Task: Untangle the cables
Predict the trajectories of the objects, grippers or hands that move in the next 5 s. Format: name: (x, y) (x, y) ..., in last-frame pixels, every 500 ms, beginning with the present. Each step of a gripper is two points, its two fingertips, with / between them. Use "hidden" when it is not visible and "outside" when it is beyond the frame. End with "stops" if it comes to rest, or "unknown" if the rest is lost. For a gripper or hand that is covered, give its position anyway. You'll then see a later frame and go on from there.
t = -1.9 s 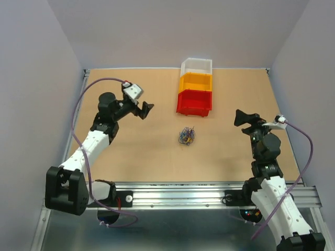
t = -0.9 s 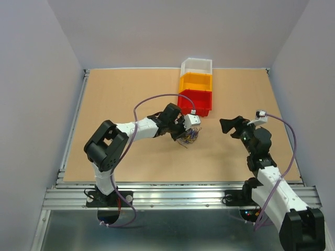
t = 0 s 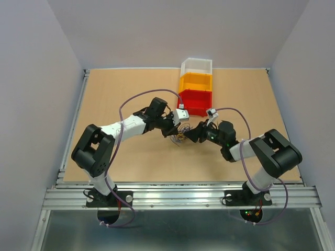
purple cable: (181, 134) (181, 124) (165, 112) (172, 121) (174, 126) (176, 123) (184, 124) (176, 132) (172, 131) (168, 120) (166, 113)
purple cable: (181, 134) (181, 124) (166, 112) (172, 121) (174, 126) (176, 123) (184, 124) (176, 132) (172, 131) (165, 119) (158, 107)
blue cable: (181, 134) (181, 123) (165, 111) (171, 120) (173, 126) (175, 123) (183, 124) (175, 132) (172, 131) (164, 120) (156, 108)
blue cable: (181, 134) (181, 123) (166, 111) (172, 120) (174, 126) (176, 122) (184, 123) (176, 131) (172, 130) (165, 119) (157, 106)
yellow cable: (181, 135) (182, 124) (166, 112) (173, 122) (175, 126) (178, 123) (185, 123) (177, 131) (176, 130) (175, 121) (180, 118)
yellow cable: (181, 135) (181, 124) (166, 112) (173, 122) (175, 126) (177, 123) (185, 123) (177, 131) (175, 130) (170, 121) (167, 113)
yellow cable: (181, 135) (181, 124) (166, 111) (172, 121) (175, 126) (177, 123) (184, 123) (177, 131) (174, 130) (168, 120) (159, 109)
robot's left gripper: (178, 133)/(178, 133) (172, 117)/(172, 117) (154, 106)/(154, 106) (164, 116)/(164, 116) (170, 124)/(170, 124) (170, 121)/(170, 121) (149, 101)/(162, 114) (168, 112)/(175, 130) (173, 127)/(173, 127) (161, 115)/(161, 115) (144, 102)/(144, 102)
robot's right gripper: (183, 134)/(186, 132) (191, 123)/(191, 123) (206, 124)/(211, 124) (185, 136)/(195, 132) (172, 129)/(182, 124) (184, 123)/(184, 123) (192, 122)/(192, 122) (183, 129)/(183, 129) (180, 127)/(181, 127) (192, 123)/(192, 123) (214, 126)/(214, 126)

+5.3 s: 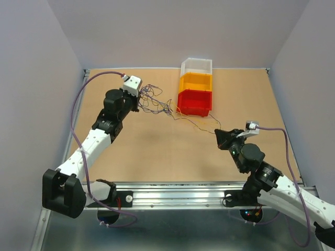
purple cable: (165, 108) (156, 108) (160, 116) (161, 112) (152, 105) (143, 102) (150, 107) (153, 116) (161, 128) (164, 136) (162, 137)
purple cable: (153, 100) (144, 97) (156, 112) (162, 108) (154, 82) (145, 58) (156, 68) (161, 82) (175, 111) (180, 129) (177, 132)
blue cable: (152, 101) (142, 99) (154, 114) (159, 110) (151, 88) (142, 67) (151, 76) (157, 88) (174, 114) (181, 131) (178, 137)
blue cable: (151, 99) (142, 97) (155, 112) (160, 109) (152, 85) (142, 64) (152, 73) (158, 85) (174, 112) (180, 128) (178, 131)
yellow cable: (183, 116) (175, 125) (162, 131) (156, 133) (148, 139) (140, 148) stops
yellow cable: (165, 108) (160, 116) (166, 124) (165, 128) (159, 128) (157, 135) (163, 145) (167, 145) (167, 146) stops
yellow cable: (153, 102) (146, 104) (156, 118) (160, 117) (153, 99) (146, 84) (154, 94) (160, 105) (178, 126) (190, 139) (190, 139)
robot's left gripper: (137, 94)/(137, 94) (135, 95)/(135, 95) (151, 108)/(151, 108) (154, 111)/(154, 111) (148, 76)/(148, 77) (128, 48)/(129, 49) (144, 69)/(145, 69) (150, 79)/(150, 80) (136, 76)/(151, 89) (154, 99)/(162, 117) (165, 107)/(172, 123)
robot's right gripper: (217, 129)/(217, 129) (217, 132)/(222, 132) (180, 142)/(193, 133) (154, 128)/(164, 116) (156, 121)/(156, 121) (170, 133)/(173, 130) (162, 132)/(171, 118) (151, 103)/(154, 98) (177, 104)/(177, 104) (174, 113)/(174, 113) (170, 113)/(170, 113)

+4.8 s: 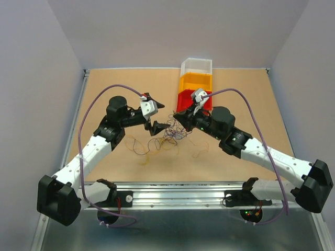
purple cable: (162, 137) (161, 137) (173, 113) (177, 92) (178, 84) (176, 84) (177, 86) (178, 87) (177, 88) stops
purple cable: (177, 131) (176, 134) (176, 134) (181, 136) stops
blue cable: (177, 133) (179, 141) (179, 131) (185, 132) (189, 137) (187, 137) stops
blue cable: (177, 130) (178, 133) (188, 114) (194, 98) (194, 89) (192, 86) (193, 90) (198, 91) stops
yellow cable: (193, 142) (187, 135) (190, 89) (192, 64) (193, 60) (192, 60) (192, 65) (197, 63) (196, 63) (197, 65) (197, 66)
robot's left gripper: (164, 106)/(170, 124) (166, 109)/(172, 121) (170, 111)/(174, 120) (164, 104)/(170, 118) (177, 112)/(180, 128) (170, 101)/(180, 115) (170, 102)/(178, 112) (169, 101)/(176, 112) (166, 96)/(174, 110) (173, 103)/(179, 117) (179, 114)/(180, 118)
robot's right gripper: (172, 115)/(172, 115) (171, 111)/(171, 111) (182, 77)/(182, 77) (191, 46)/(191, 46) (194, 41)/(194, 41) (190, 45)/(190, 45) (191, 53)/(191, 53) (197, 51)/(197, 51) (196, 52)/(196, 52) (187, 56)/(187, 56) (188, 56)/(188, 56)

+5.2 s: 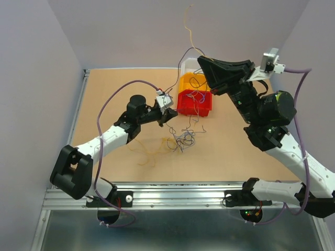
purple cable: (176, 90) (154, 107) (146, 97) (146, 85) (144, 80) (143, 77) (160, 71) (187, 73) (192, 80) (192, 84) (193, 93)
blue cable: (186, 139) (187, 139) (184, 138) (182, 136) (181, 134) (180, 133) (176, 131) stops
blue cable: (197, 93) (243, 123) (238, 138) (214, 138) stops
yellow cable: (164, 148) (164, 148) (162, 145) (160, 142) stops
yellow cable: (197, 67) (250, 102) (244, 137) (220, 159) stops
robot's left gripper: (177, 113)/(177, 113) (128, 84)/(128, 84) (127, 59)/(127, 59) (133, 41)/(133, 41) (132, 36)/(132, 36) (129, 35)/(129, 35) (148, 55)/(148, 55) (174, 67)/(174, 67) (186, 71)/(186, 71) (187, 73)/(187, 73) (185, 89)/(185, 89)
robot's right gripper: (199, 55)/(199, 55) (273, 105)/(273, 105) (213, 115)/(231, 116) (164, 119)/(178, 108) (150, 116)/(159, 103) (152, 96)/(152, 96) (167, 59)/(167, 59) (189, 58)/(189, 58) (188, 70)/(188, 70) (189, 73)/(189, 73) (189, 83)/(189, 83)

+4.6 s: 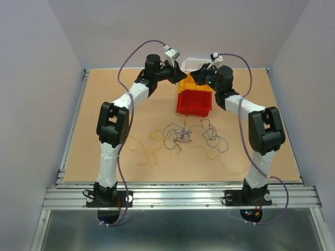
purple cable: (193, 85) (193, 96) (194, 102) (194, 104) stops
robot's left gripper: (187, 76)/(187, 76) (184, 91)/(184, 91) (183, 98)/(183, 98) (185, 97)/(185, 97) (189, 99)/(189, 99) (188, 97)/(188, 97) (187, 96)/(187, 96) (187, 96)/(187, 96) (187, 98)/(187, 98) (184, 95)/(192, 102) (174, 81)/(185, 90)
robot's right gripper: (190, 73)/(190, 73) (190, 86)/(190, 86) (193, 88)/(197, 87) (195, 89)/(205, 89) (195, 93)/(203, 92) (198, 100)/(198, 100) (190, 100)/(190, 100) (189, 104)/(191, 104) (191, 90)/(199, 89) (194, 98)/(203, 98) (196, 110)/(207, 108)

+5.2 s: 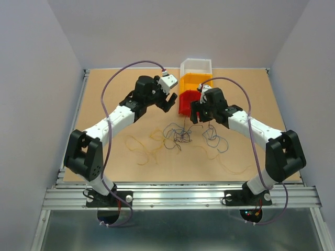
purple cable: (181, 136) (181, 136) (179, 133) (177, 133) (176, 131) (183, 115) (190, 81) (200, 85) (195, 92) (196, 102) (198, 107)
yellow cable: (221, 159) (221, 159) (224, 162) (220, 179) (202, 178) stops
robot's left gripper: (164, 91)/(175, 103) (158, 103)/(168, 115) (162, 107)/(170, 120) (168, 106)/(175, 124) (184, 115)/(188, 130) (185, 117)/(186, 121) (189, 69)/(189, 69) (198, 81)/(198, 81) (193, 88)/(193, 88) (195, 99)/(195, 99) (199, 104)/(200, 107)
robot's right gripper: (190, 119)/(202, 116) (193, 129)/(198, 127) (189, 122)/(189, 122) (186, 122)/(186, 122) (185, 121)/(185, 121) (200, 95)/(200, 95) (193, 96)/(202, 87) (203, 95)/(216, 91) (229, 97)/(243, 97) (224, 99)/(238, 99) (224, 99)/(238, 99)

